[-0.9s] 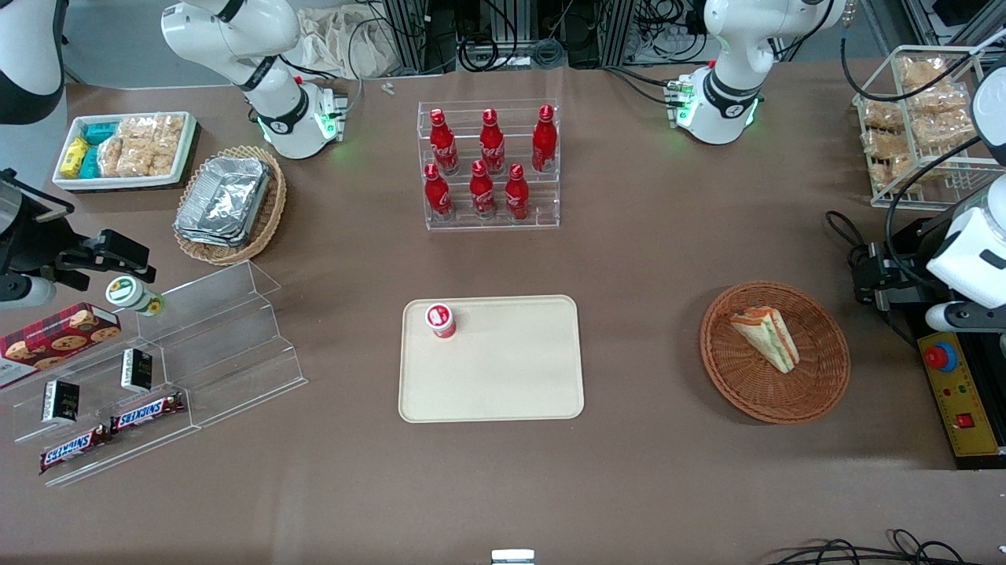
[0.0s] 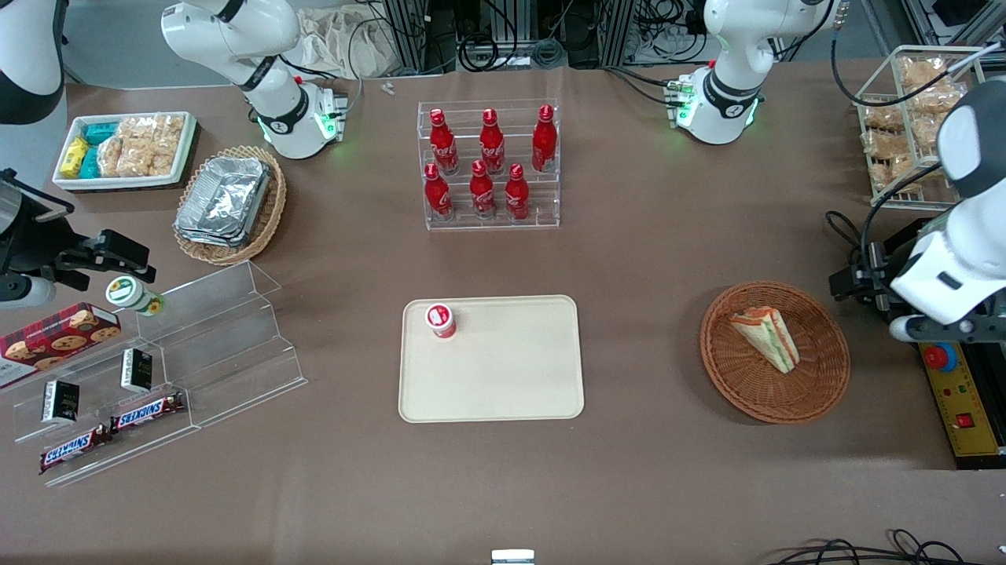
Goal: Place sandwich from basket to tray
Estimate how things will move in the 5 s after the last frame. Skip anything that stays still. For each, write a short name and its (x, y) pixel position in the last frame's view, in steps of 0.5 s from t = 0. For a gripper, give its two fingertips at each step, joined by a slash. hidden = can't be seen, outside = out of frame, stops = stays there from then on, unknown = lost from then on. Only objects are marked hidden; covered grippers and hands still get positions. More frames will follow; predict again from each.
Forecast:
wrapped triangular sandwich: (767, 337) (767, 337) (767, 337) (767, 337) (767, 337) (782, 327) (804, 306) (793, 285) (709, 284) (644, 314) (579, 344)
gripper: (835, 297)/(899, 297) (801, 316)/(854, 311) (776, 325)/(817, 305) (763, 337)/(797, 313) (754, 342)/(785, 319) (768, 333)/(778, 325) (810, 304)/(819, 297) (795, 281)/(803, 277) (694, 268)/(704, 267) (599, 299)/(608, 300) (566, 334)/(573, 336)

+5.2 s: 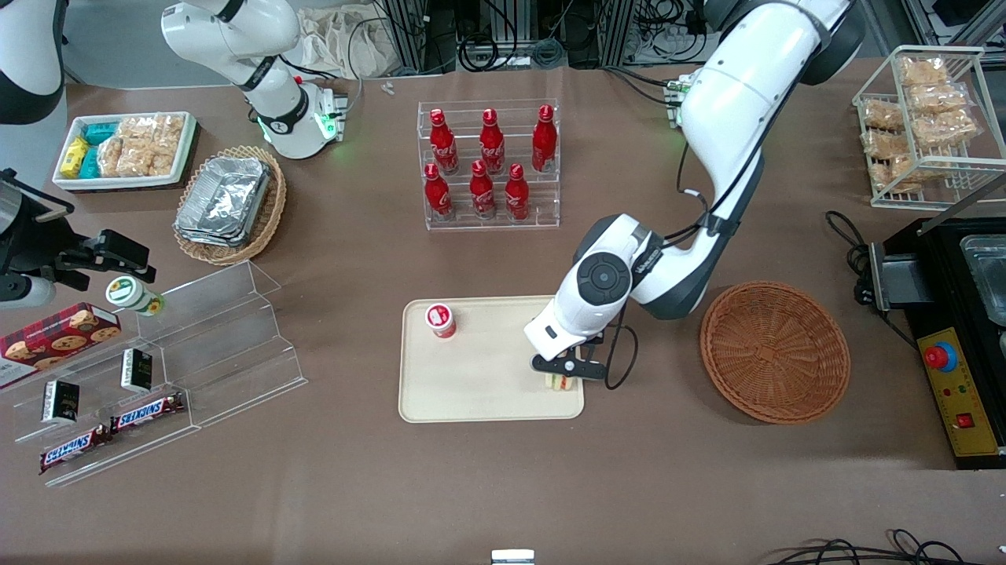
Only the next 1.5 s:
gripper: (556, 342)/(563, 343) (550, 345)/(557, 346) (553, 336)/(590, 336) (640, 305)/(695, 304)

